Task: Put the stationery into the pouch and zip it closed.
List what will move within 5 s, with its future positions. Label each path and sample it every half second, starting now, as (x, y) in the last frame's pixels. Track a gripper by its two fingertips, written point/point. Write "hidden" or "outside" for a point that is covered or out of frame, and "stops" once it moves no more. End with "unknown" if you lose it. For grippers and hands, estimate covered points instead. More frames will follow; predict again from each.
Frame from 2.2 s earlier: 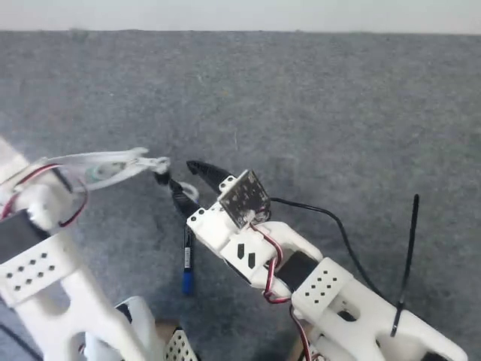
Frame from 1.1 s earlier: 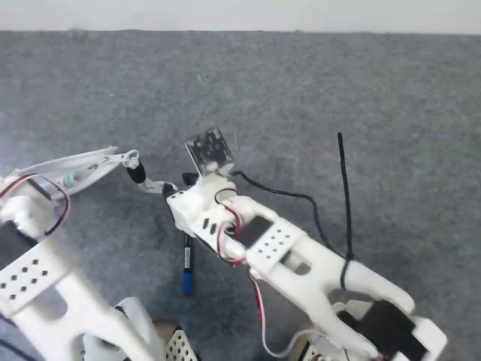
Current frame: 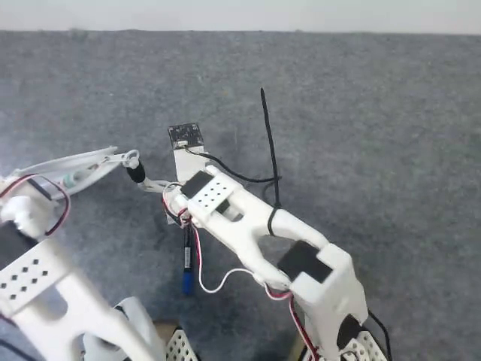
translucent mesh zipper pouch: (66, 173) (66, 173) (66, 173) (88, 170) (115, 166) (143, 162) (155, 166) (159, 169) stops
black marker with blue caps: (188, 244) (192, 238) (195, 233) (203, 223) (212, 211) (220, 200) (227, 197) (238, 190) (245, 189) (234, 181) (222, 172)
left gripper: (44, 194)/(39, 187) (44, 194)/(39, 187) (44, 194)/(39, 187) (61, 186)/(57, 179) (82, 177)/(80, 169) (104, 167)/(102, 159) (116, 168)/(115, 161) stops
right gripper: (175, 211)/(197, 206) (183, 205)/(199, 203) (190, 200)/(201, 199) (200, 190)/(210, 190) (210, 179)/(220, 178) (221, 167)/(231, 167) (228, 160)/(238, 160) (239, 145)/(251, 145) (248, 138)/(261, 140) (239, 138)/(254, 136) (228, 135)/(244, 130)

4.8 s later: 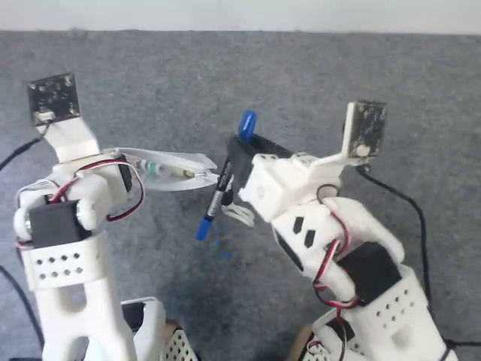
black marker with blue caps: (225, 176) (218, 165) (211, 145) (209, 125) (203, 133) (205, 142) (177, 162) (158, 174) (155, 176) stops
right gripper: (231, 138)/(247, 133) (225, 128)/(242, 123) (222, 109)/(240, 109) (222, 91)/(242, 92) (212, 94)/(229, 96) (213, 112)/(234, 111) (184, 153)/(198, 147) (167, 182)/(176, 171) (166, 193)/(176, 178) (164, 201)/(175, 183) (167, 203)/(178, 185)

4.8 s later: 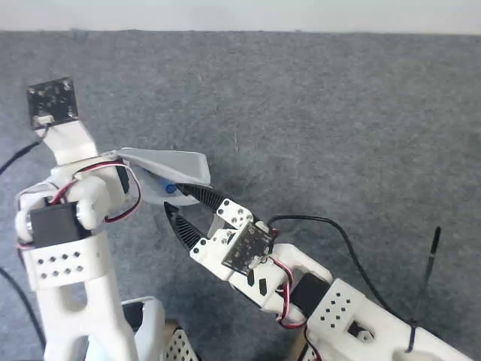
translucent mesh zipper pouch: (156, 176) (156, 172) (155, 173) (150, 171) (150, 171) (150, 171) (150, 171) (150, 172) (152, 173) (172, 175) (222, 184)
black marker with blue caps: (153, 178) (155, 175) (154, 175) (149, 173) (149, 173) (149, 173) (149, 173) (149, 174) (149, 177) (168, 181) (197, 181)
left gripper: (116, 172)/(114, 165) (116, 172)/(114, 165) (114, 173)/(113, 165) (108, 173)/(106, 165) (108, 173)/(106, 165) (108, 173)/(106, 165) (108, 173)/(106, 166) (108, 174)/(106, 166) (111, 171)/(108, 164) (147, 164)/(142, 157) (221, 178)/(211, 163)
right gripper: (164, 202)/(174, 184) (176, 208)/(187, 190) (202, 223)/(214, 202) (210, 220)/(231, 191) (201, 208)/(222, 178) (198, 200)/(219, 172) (197, 196)/(214, 173) (199, 197)/(209, 182) (200, 221)/(210, 207) (202, 265)/(211, 248) (210, 282)/(219, 263)

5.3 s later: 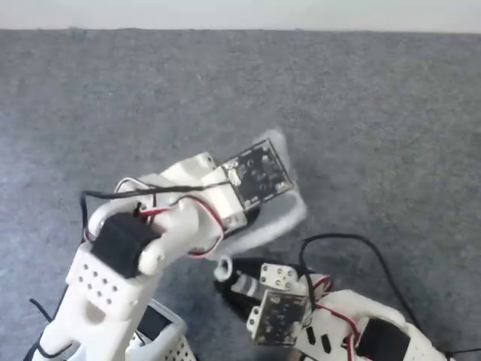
translucent mesh zipper pouch: (259, 195) (267, 201) (276, 200) (286, 198) (293, 195) (293, 189) (291, 180) (291, 174) (290, 171) (290, 168) (290, 173)
black marker with blue caps: hidden (270, 195) (273, 193) (278, 192) (281, 190) (283, 187) hidden hidden hidden hidden hidden
left gripper: (258, 206)/(245, 179) (219, 214)/(190, 177) (229, 224)/(205, 185) (252, 235)/(238, 194) (272, 239)/(266, 202) (278, 217)/(273, 200) (272, 205)/(265, 193) (269, 199)/(262, 190) (269, 198)/(263, 189) (268, 197)/(264, 188) (272, 206)/(267, 192)
right gripper: (215, 281)/(226, 260) (227, 262)/(242, 242) (241, 256)/(258, 236) (256, 252)/(274, 233) (270, 248)/(288, 229) (278, 233)/(296, 217) (288, 202)/(305, 188) (297, 186)/(315, 172) (306, 179)/(324, 165) (315, 173)/(334, 157) (305, 190)/(322, 173)

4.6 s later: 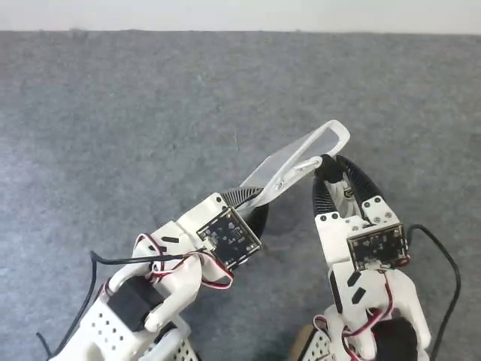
translucent mesh zipper pouch: (290, 167) (290, 175) (289, 183) (283, 177) (278, 168) (277, 166) (276, 166) (276, 165) (276, 163) stops
left gripper: (268, 197)/(265, 188) (273, 209)/(267, 193) (278, 220)/(270, 198) (269, 210)/(260, 195) (261, 198)/(253, 190) (259, 198)/(253, 190) (258, 197)/(251, 190) (260, 192)/(252, 184) (263, 185)/(254, 178) (264, 182)/(253, 174) (262, 183)/(251, 175)
right gripper: (316, 171)/(336, 156) (302, 194)/(318, 177) (287, 217)/(301, 198) (287, 218)/(299, 201) (303, 189)/(318, 177) (310, 180)/(325, 169) (307, 190)/(322, 179) (296, 199)/(310, 187) (283, 207)/(296, 194) (275, 213)/(293, 194) (268, 212)/(293, 183)

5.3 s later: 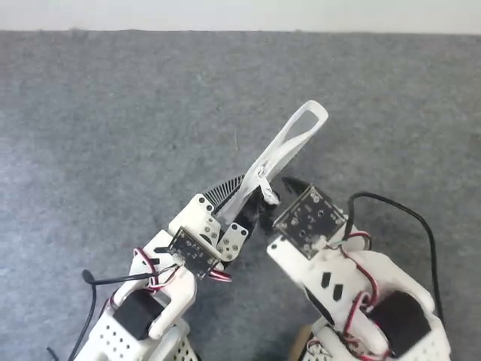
translucent mesh zipper pouch: (274, 161) (274, 161) (275, 162) (274, 161) (275, 158) (276, 158) (278, 161) (282, 162) (284, 162) (288, 162) (313, 177)
left gripper: (262, 183)/(250, 174) (262, 183)/(251, 175) (264, 184)/(253, 177) (263, 185)/(253, 178) (262, 184)/(253, 176) (263, 185)/(256, 177) (264, 188)/(257, 179) (265, 190)/(259, 180) (265, 191)/(260, 182) (266, 192)/(261, 182) (261, 189)/(257, 183)
right gripper: (259, 208)/(282, 178) (262, 193)/(272, 184) (280, 179)/(290, 168) (286, 163)/(296, 153) (289, 150)/(301, 141) (302, 138)/(314, 131) (320, 130)/(334, 122) (341, 125)/(355, 118) (353, 122)/(367, 116) (365, 117)/(380, 113) (396, 119)/(412, 118)

